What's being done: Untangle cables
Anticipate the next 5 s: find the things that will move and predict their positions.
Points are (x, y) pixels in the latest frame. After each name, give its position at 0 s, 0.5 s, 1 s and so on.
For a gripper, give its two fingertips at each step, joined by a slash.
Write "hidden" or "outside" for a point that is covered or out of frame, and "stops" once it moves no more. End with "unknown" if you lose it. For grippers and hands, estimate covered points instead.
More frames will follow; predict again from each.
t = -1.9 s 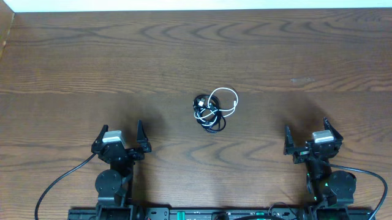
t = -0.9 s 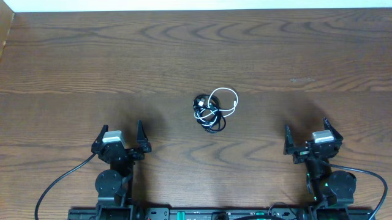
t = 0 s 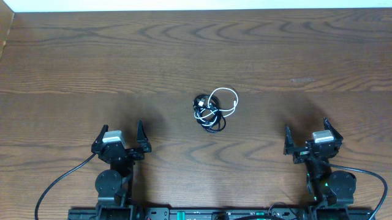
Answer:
white cable: (216, 108) (216, 108) (216, 108) (216, 108) (216, 108) (216, 108) (220, 107) (231, 119) (221, 127) (210, 115) (209, 117)
black cable: (209, 112) (209, 112) (209, 112) (209, 112) (209, 112) (209, 112) (213, 112) (223, 115) (219, 118) (210, 109) (210, 112)
black cable: (209, 114) (209, 114) (209, 114) (209, 114) (209, 114) (209, 114) (213, 114) (222, 117) (219, 119) (210, 109) (210, 112)
robot's left gripper: (108, 126)/(140, 123) (109, 125)/(141, 123) (115, 123)/(146, 120) (125, 123)/(155, 119) (131, 98)/(161, 95) (164, 104)/(188, 103) (196, 117)/(207, 116) (223, 100)/(223, 100) (225, 108)/(226, 108) (210, 99)/(211, 99) (209, 101)/(210, 101)
robot's right gripper: (287, 126)/(322, 120) (287, 125)/(322, 120) (288, 125)/(321, 121) (283, 108)/(314, 105) (277, 101)/(307, 97) (275, 101)/(305, 98) (274, 102)/(304, 99) (257, 105)/(277, 102) (228, 122)/(243, 120) (223, 110)/(238, 109) (213, 122)/(223, 121)

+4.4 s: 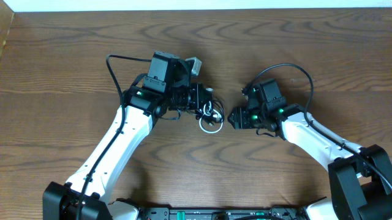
white cable: (211, 115) (209, 117) (208, 119) (249, 106) (243, 105) (240, 106) (221, 107) (216, 111) (226, 115) (226, 119) (229, 117)
black cable: (210, 108) (210, 111) (210, 114) (253, 100) (239, 101) (239, 103) (243, 109) (248, 115) (252, 119) stops
black cable: (210, 109) (210, 112) (211, 115) (254, 101) (239, 101) (239, 103) (237, 106) (240, 110) (247, 113) stops
robot's left gripper: (211, 96)/(212, 96) (210, 100)/(211, 100) (194, 106)/(195, 106) (148, 93)/(149, 93) (201, 101)/(215, 100) (235, 110)/(237, 111) (204, 105)/(205, 105) (219, 103)/(220, 103) (231, 113)/(232, 113) (244, 122)/(244, 123) (245, 121)/(246, 121)
robot's right gripper: (229, 118)/(244, 118) (210, 122)/(221, 120) (228, 121)/(228, 121) (290, 90)/(290, 90) (246, 90)/(246, 90) (244, 92)/(244, 92) (309, 110)/(309, 110) (259, 97)/(273, 97) (235, 99)/(248, 99) (239, 99)/(244, 101) (241, 105)/(241, 105)

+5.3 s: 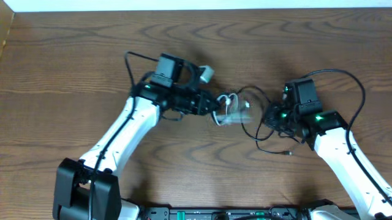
white cable: (229, 109) (231, 102) (243, 102) (248, 105) (232, 103) (235, 106) (239, 110) (240, 111) (241, 111) (242, 111) (238, 113)
black cable: (251, 120) (254, 117) (261, 119) (255, 118) (224, 108) (229, 109) (235, 111) stops
black cable: (245, 112) (248, 109) (259, 124) (263, 129) (248, 101) (251, 102) (255, 103) stops
robot's left gripper: (222, 107)/(223, 107) (227, 92)/(227, 92) (260, 99)/(261, 99) (217, 85)/(217, 85) (163, 77)/(164, 76) (198, 109)/(216, 112) (194, 111)/(212, 115) stops
robot's right gripper: (265, 117)/(265, 117) (246, 102)/(255, 102) (242, 92)/(253, 94) (306, 106)/(319, 114) (311, 104)/(324, 115) (261, 111)/(280, 112) (246, 125)/(256, 128) (247, 123)/(251, 124) (243, 130)/(243, 130) (241, 133)/(247, 134) (238, 132)/(238, 132)

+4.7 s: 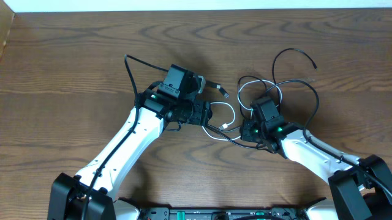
white cable: (242, 111) (236, 114) (243, 89) (253, 63) (272, 53) (271, 62) (238, 65) (312, 31) (348, 68) (383, 105) (382, 105)
black cable: (238, 112) (236, 111) (239, 109) (242, 107) (242, 103) (240, 101) (240, 101) (238, 103) stops
black cable: (256, 103) (253, 105) (249, 104) (245, 103) stops
robot's left gripper: (194, 111)/(212, 115) (194, 111)/(212, 115) (199, 124)/(216, 127) (198, 125)/(215, 128) (198, 125)/(215, 128) (198, 126)/(215, 129) (198, 126)/(215, 129) (198, 126)/(215, 130) (198, 126)/(215, 130) (198, 126)/(215, 130) (180, 113)/(198, 114)
robot's right gripper: (241, 130)/(247, 131) (238, 139)/(238, 139) (227, 94)/(227, 94) (280, 15)/(280, 15) outside (271, 19)/(271, 19) (240, 33)/(240, 33) outside outside outside (290, 66)/(313, 66)

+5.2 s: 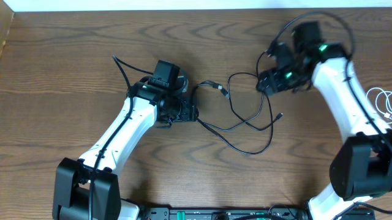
black cable: (236, 103) (237, 75) (237, 48) (246, 38) (245, 41) (258, 43) (322, 38) (352, 49) (364, 81) (387, 73) (375, 84)
black cable: (244, 103) (247, 88) (251, 74) (261, 68) (256, 67) (248, 71) (224, 89) (233, 100) stops
robot's left gripper: (180, 115)/(198, 114) (180, 115)/(198, 114) (180, 115)/(198, 114) (223, 90)/(235, 92) (232, 76)/(246, 70) (219, 89)/(220, 89) (170, 103)/(171, 103) (184, 113)/(185, 113) (186, 116)/(187, 116) stops
robot's right gripper: (259, 87)/(279, 82) (255, 84)/(255, 84) outside outside outside outside outside outside outside outside outside

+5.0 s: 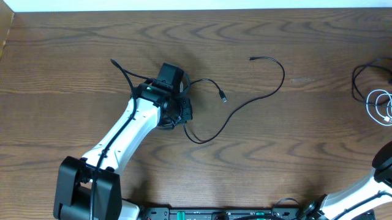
black cable: (233, 100) (239, 99) (242, 105) (240, 106) (256, 100) (305, 80) (363, 61) (344, 85) (301, 90) (301, 90) (302, 86)
robot's left gripper: (185, 117)/(186, 117) (210, 109)/(211, 109) (189, 119)/(200, 121) (173, 116)/(175, 116) (160, 116)/(163, 116) stops
robot's right gripper: outside (328, 64)/(351, 78) (234, 111)/(260, 110) (218, 139)/(246, 142) (212, 152)/(216, 154) (266, 115)/(266, 115) outside outside (338, 87)/(360, 97) (319, 139)/(336, 153) (365, 91)/(365, 91)

